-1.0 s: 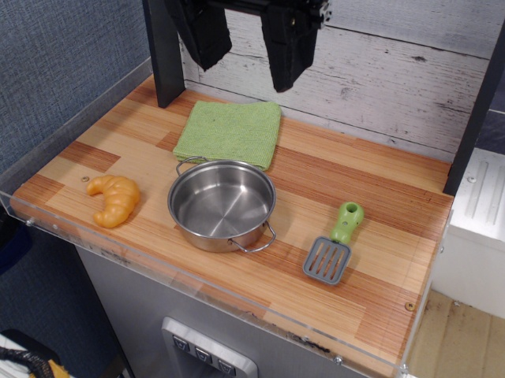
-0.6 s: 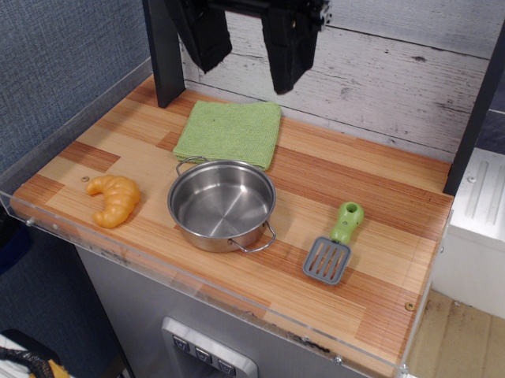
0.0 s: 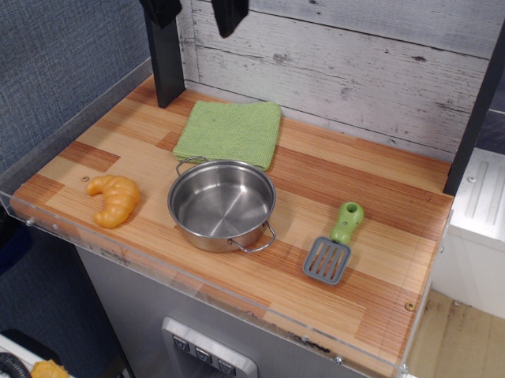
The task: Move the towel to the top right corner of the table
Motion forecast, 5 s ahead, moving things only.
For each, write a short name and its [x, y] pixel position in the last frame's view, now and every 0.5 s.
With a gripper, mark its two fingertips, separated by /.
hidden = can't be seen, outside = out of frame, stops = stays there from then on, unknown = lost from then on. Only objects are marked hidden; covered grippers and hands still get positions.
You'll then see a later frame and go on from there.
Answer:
green folded towel: [230, 133] [230, 133] [230, 133] [230, 133] [230, 133] [232, 134] [236, 136] [286, 148] [337, 160] [353, 165] [368, 170]
black robot gripper: [162, 27]/[225, 37] [173, 40]/[229, 49] [191, 76]/[240, 84] [189, 108]/[234, 117] [195, 129]/[238, 139] [198, 131]/[241, 141] [202, 132]/[245, 144] [250, 141]/[293, 157] [305, 150]/[348, 169] [320, 154]/[363, 173] [335, 157]/[379, 177]

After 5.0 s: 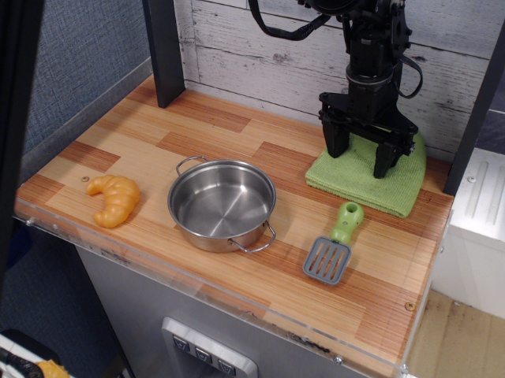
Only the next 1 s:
black robot gripper: [335, 157]/[379, 177] [342, 136]/[391, 155] [335, 98]/[390, 117]

